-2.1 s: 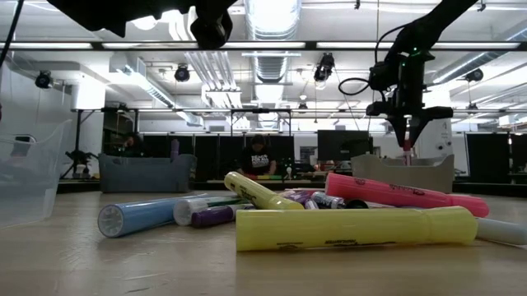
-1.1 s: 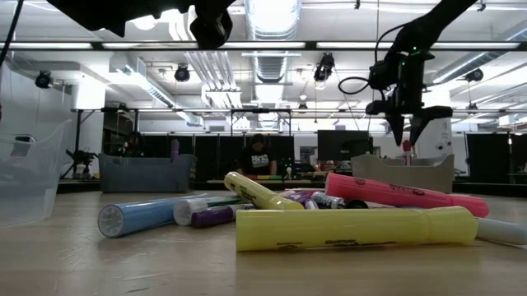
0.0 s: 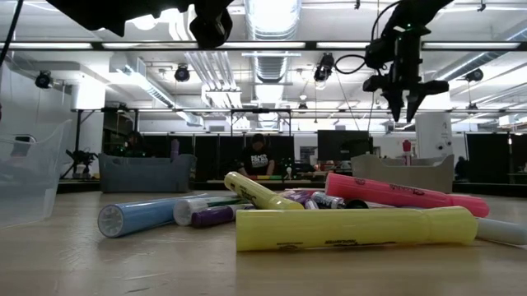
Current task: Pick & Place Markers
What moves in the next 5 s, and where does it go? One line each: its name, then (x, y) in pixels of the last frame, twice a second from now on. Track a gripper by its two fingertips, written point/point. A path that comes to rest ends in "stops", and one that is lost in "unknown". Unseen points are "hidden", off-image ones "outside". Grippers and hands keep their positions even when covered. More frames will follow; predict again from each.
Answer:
robot's right gripper: (396, 123)/(406, 123) (385, 119)/(394, 120) (368, 111)/(377, 113) (363, 97)/(371, 100) (373, 80)/(380, 86) (392, 75)/(402, 85) (407, 109)/(421, 118) (401, 146)/(414, 155) (403, 164)/(415, 171) (397, 184)/(406, 185) (411, 199)/(420, 197)

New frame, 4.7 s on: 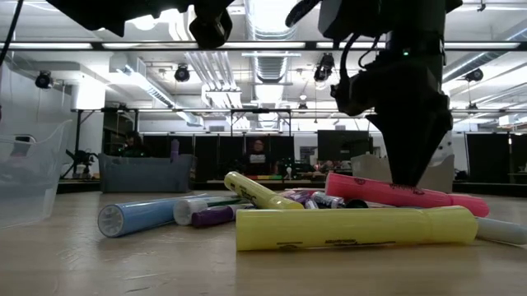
red Expo marker: hidden hidden hidden (381, 169) (327, 86) (311, 8) hidden hidden hidden hidden hidden
robot's left gripper: outside outside outside outside outside outside (260, 4)/outside outside outside outside outside
robot's right gripper: (402, 189)/(411, 189) (416, 204)/(425, 201) (413, 214)/(418, 212) (375, 174)/(378, 175) (319, 89)/(323, 92) (303, 10)/(307, 15) outside outside outside outside outside

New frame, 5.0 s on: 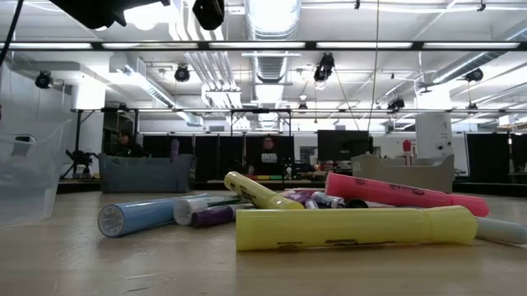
red Expo marker: hidden hidden hidden hidden (260, 8) (259, 10) (259, 12) (259, 12) (259, 12) (262, 18) (268, 29)
robot's left gripper: outside outside outside (259, 6)/outside (254, 34)/(253, 27) (247, 37)/(245, 29) (245, 41)/(244, 32) (245, 41)/(243, 32) (245, 41)/(243, 32) (245, 41)/(243, 32) (249, 53)/(248, 32)
robot's right gripper: outside outside outside outside outside outside outside/(281, 6) outside/(280, 5) outside/(274, 4) outside (279, 8)/(283, 16)

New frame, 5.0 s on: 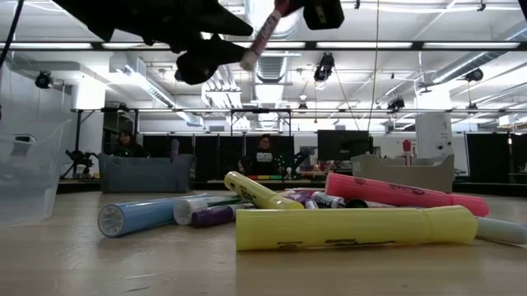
red Expo marker: (268, 29) (308, 69) (336, 90) (356, 107) (364, 129) (368, 146) (370, 155) (370, 160) stops
robot's left gripper: (249, 53)/(248, 32) (249, 55)/(249, 34) (248, 55)/(248, 33) (247, 59)/(246, 38) (246, 60)/(246, 39) stops
robot's right gripper: (279, 8)/(283, 16) (310, 52)/(314, 56) (336, 76)/(340, 78) (357, 93)/(360, 94) (361, 117)/(365, 118) (365, 132)/(369, 132) (366, 140)/(370, 140) (367, 149)/(371, 150) stops

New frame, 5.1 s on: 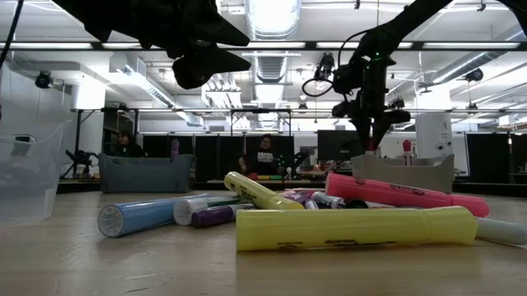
robot's right gripper: (364, 150)/(372, 150) (351, 134)/(362, 136) (342, 105)/(352, 107) (320, 82)/(329, 86) (302, 59)/(310, 67) (310, 25)/(313, 39) (361, 30)/(356, 50) (399, 104)/(390, 114) (417, 148)/(403, 155) (442, 187)/(424, 190) (444, 207)/(431, 207)

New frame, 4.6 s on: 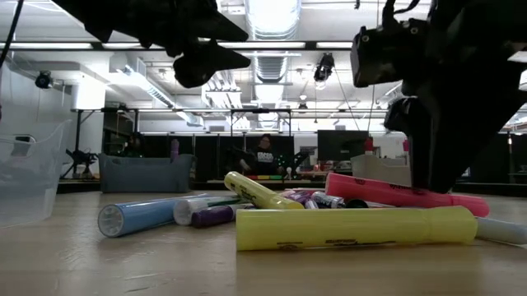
pink highlighter: (406, 196) (405, 189) (404, 183) (379, 138) (337, 75) (308, 63) (292, 52) (284, 44) (281, 44) (281, 45) (287, 27)
robot's left gripper: (245, 60)/(243, 38) (246, 57)/(244, 35) (246, 56)/(244, 34) (246, 56)/(244, 32) (242, 53)/(237, 26) (244, 53)/(239, 26) (247, 57)/(242, 31) (249, 52)/(244, 25) (248, 49)/(245, 30) (247, 45)/(246, 35) (253, 32)/(251, 22)
robot's right gripper: (440, 195)/(424, 197) (439, 208)/(427, 208) (435, 218)/(429, 217) (417, 153)/(410, 155) (359, 83)/(356, 89) (327, 81)/(326, 86) (309, 58)/(309, 64) (302, 54)/(302, 61) (299, 54)/(299, 60) (301, 55)/(301, 62) (300, 15)/(300, 30)

